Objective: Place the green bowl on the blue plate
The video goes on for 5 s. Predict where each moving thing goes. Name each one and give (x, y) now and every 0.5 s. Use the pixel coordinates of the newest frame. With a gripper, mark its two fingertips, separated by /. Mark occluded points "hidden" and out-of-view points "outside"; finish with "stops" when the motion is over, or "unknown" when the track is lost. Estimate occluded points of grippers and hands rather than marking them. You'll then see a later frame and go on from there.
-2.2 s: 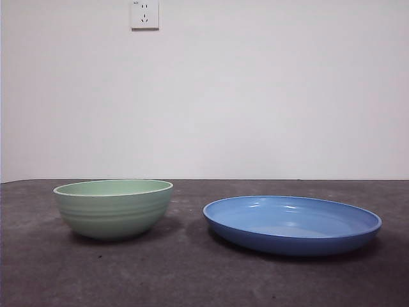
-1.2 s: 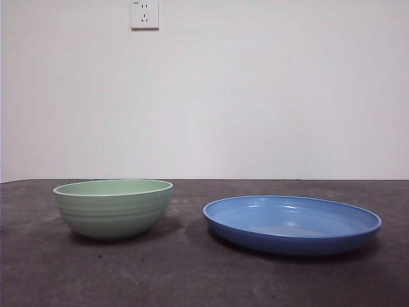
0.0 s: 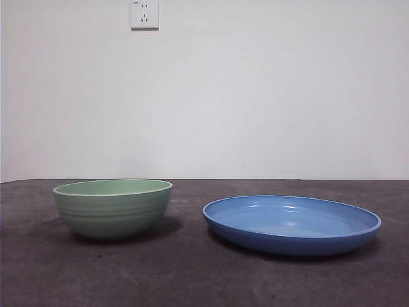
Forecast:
green bowl: (113, 209) (113, 209) (113, 209) (113, 209) (113, 209) (113, 209) (113, 209) (106, 207) (135, 165) (219, 138) (286, 170)
left gripper: outside outside outside outside (1, 125)/(65, 99) (31, 196)/(94, 176) (34, 209)/(94, 196) (61, 202)/(70, 203) (88, 152)/(95, 151) (169, 128)/(175, 126) (233, 162)/(240, 160)

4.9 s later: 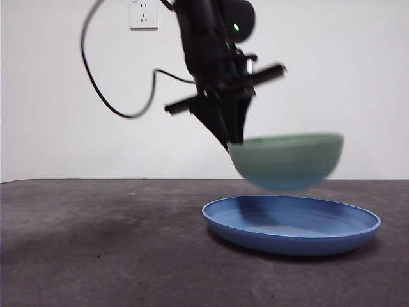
green bowl: (286, 161) (287, 204) stops
left gripper: (233, 155)/(240, 152) (233, 189)/(240, 188) (201, 97)/(247, 78) outside outside outside outside outside outside outside outside
right gripper: outside outside outside outside outside outside outside outside (377, 79)/(408, 102) (351, 155)/(408, 178) (348, 201)/(385, 219)

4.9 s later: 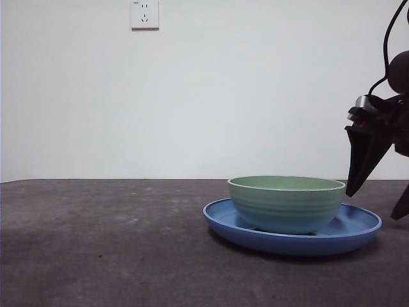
green bowl: (287, 205) (282, 204) (273, 189) (201, 176) (177, 200) (178, 207) stops
blue plate: (292, 226) (288, 225) (279, 207) (203, 198) (178, 222) (178, 229) stops
right gripper: (349, 196)/(394, 219) (346, 221)/(354, 222) (339, 202)/(346, 203) (272, 187)/(279, 188) (250, 210)/(256, 211) (251, 190)/(294, 205) (282, 88)/(343, 112) outside outside outside outside

